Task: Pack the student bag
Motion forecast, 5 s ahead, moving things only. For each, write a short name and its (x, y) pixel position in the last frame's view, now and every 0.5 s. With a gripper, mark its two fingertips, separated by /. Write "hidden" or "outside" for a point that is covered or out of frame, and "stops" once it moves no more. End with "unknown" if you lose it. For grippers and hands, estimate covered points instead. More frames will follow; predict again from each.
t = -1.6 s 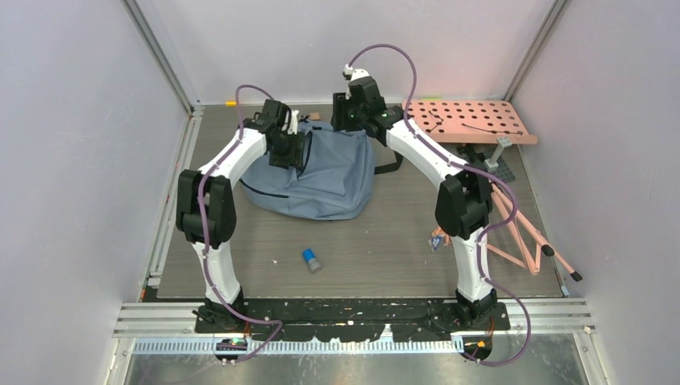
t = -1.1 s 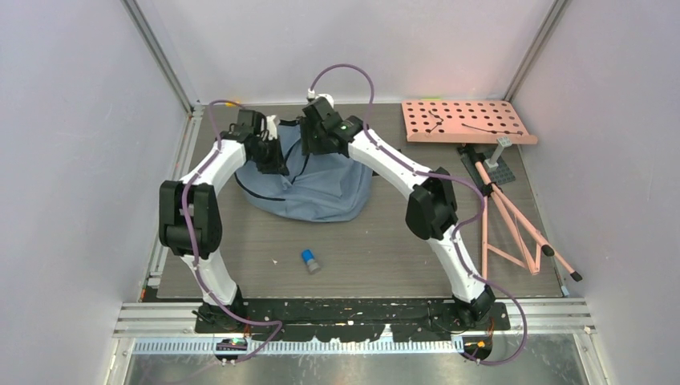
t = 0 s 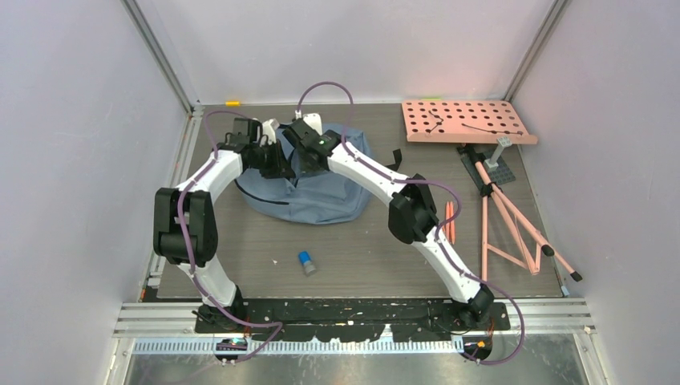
blue-grey backpack: (305, 174) (307, 174) (310, 174) (311, 174) (311, 174) (311, 174) (310, 173) (310, 173) (314, 175) (320, 178) (322, 179)
small grey bottle with blue cap: (306, 262) (307, 261) (308, 261) (308, 261) (308, 261) (308, 261) (307, 261) (304, 262) (310, 226) (318, 177) (321, 157)
robot's left gripper: (294, 175)/(295, 175) (287, 167)/(303, 163) (297, 151)/(302, 149) (289, 159)/(295, 156) (297, 210)/(308, 208) (297, 249)/(312, 245) (296, 266)/(313, 262) (303, 265)/(311, 263) (305, 255)/(314, 254) (314, 180)/(323, 178) (319, 155)/(327, 152)
robot's right gripper: (313, 166)/(313, 166) (325, 155)/(325, 155) (332, 153)/(332, 153) (331, 154)/(331, 154) (332, 152)/(332, 152) (334, 152)/(334, 152) (334, 151)/(334, 151) (334, 150)/(334, 150) (334, 151)/(334, 151) (343, 153)/(343, 153) (347, 154)/(347, 154)

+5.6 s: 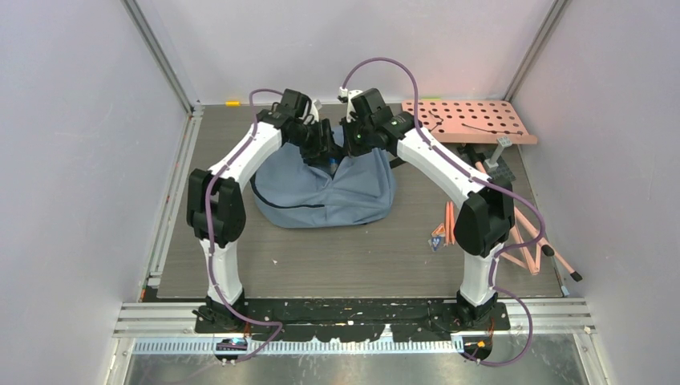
blue correction tape: (435, 244) (435, 244) (435, 244) (435, 244) (435, 244) (435, 244) (435, 244) (432, 241) (429, 237) (424, 228) (420, 221)
robot's left gripper: (328, 163)/(341, 158) (318, 155)/(337, 150) (294, 154)/(317, 149) (298, 160)/(319, 154) (308, 164)/(317, 161) (310, 168)/(310, 168) stops
robot's right gripper: (347, 151)/(347, 151) (347, 151)/(347, 151) (343, 150)/(359, 146) (395, 165)/(415, 168) (418, 218)/(438, 224) (423, 241)/(439, 248) (424, 238)/(440, 245) (424, 238)/(437, 243) (424, 237)/(432, 240) (413, 214)/(416, 215) (409, 203)/(417, 204)

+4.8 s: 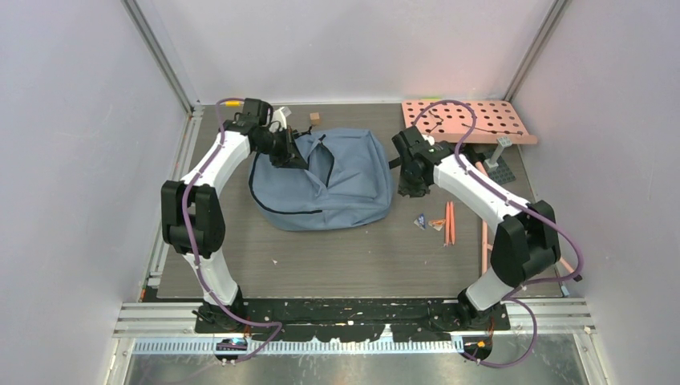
blue correction tape: (420, 221) (420, 221) (420, 221) (423, 222) (404, 197) (370, 160) (334, 161) (325, 171) stops
robot's right gripper: (405, 195)/(411, 195) (411, 213)/(421, 213) (413, 217)/(421, 217) (419, 219)/(422, 218) (423, 208)/(423, 208) (362, 144)/(362, 144) (324, 153)/(324, 153) (325, 156)/(331, 155) (347, 151)/(355, 149) (426, 194)/(435, 198) (441, 214)/(450, 223)

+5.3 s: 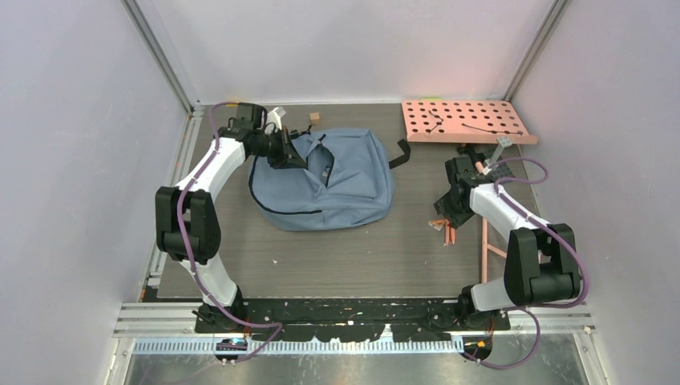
orange correction tape: (437, 224) (436, 223) (435, 222) (423, 211) (393, 185) (363, 159) (332, 158) (324, 169) stops
robot's right gripper: (440, 214)/(449, 224) (436, 218)/(445, 227) (436, 218)/(441, 223) (438, 213)/(443, 218) (424, 197)/(429, 200) (371, 154)/(377, 155) (315, 146)/(321, 144) (319, 159)/(327, 156) (318, 156)/(328, 153) (368, 153)/(379, 152) (435, 206)/(444, 207)

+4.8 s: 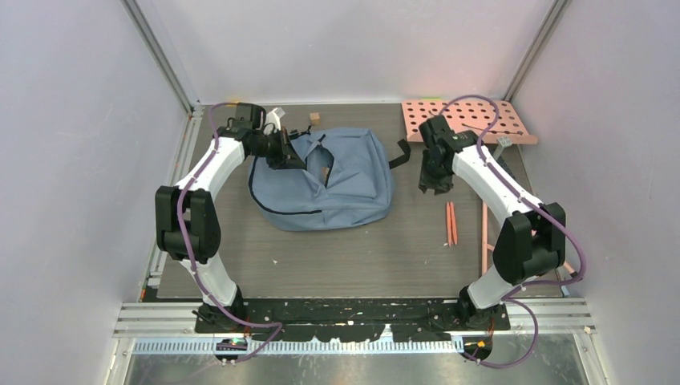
orange pen: (448, 223) (448, 223) (448, 223) (448, 223) (444, 220) (428, 201) (359, 146) (321, 151) (322, 153) (324, 166) (325, 172)
robot's right gripper: (424, 191)/(434, 192) (443, 223)/(451, 225) (444, 226)/(451, 228) (443, 227)/(451, 229) (443, 227)/(446, 228) (431, 203)/(434, 204) (348, 143)/(351, 143) (320, 160)/(323, 160) (321, 155)/(324, 155) (328, 177)/(331, 176) (337, 179)/(343, 176)

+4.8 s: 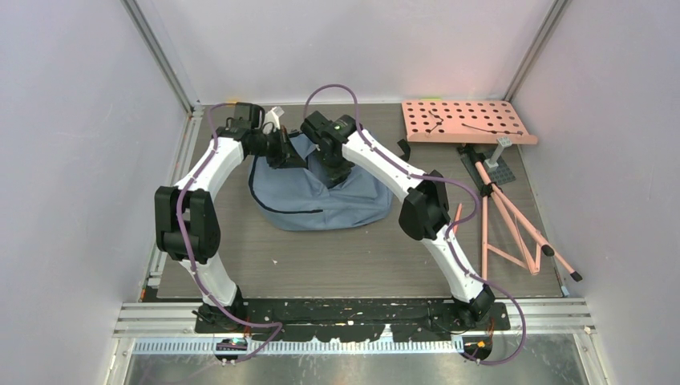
orange pen: (456, 223) (456, 223) (456, 223) (456, 223) (456, 223) (455, 223) (452, 222) (440, 192) (356, 157) (329, 178) (328, 183)
robot's right gripper: (339, 181)/(342, 179) (334, 179)/(344, 174) (323, 145)/(337, 141) (417, 178)/(430, 179) (448, 229)/(461, 232) (446, 231)/(458, 235) (448, 232)/(450, 232) (439, 204)/(439, 204) (354, 167)/(354, 167) (330, 191)/(331, 191) (331, 193)/(331, 193)

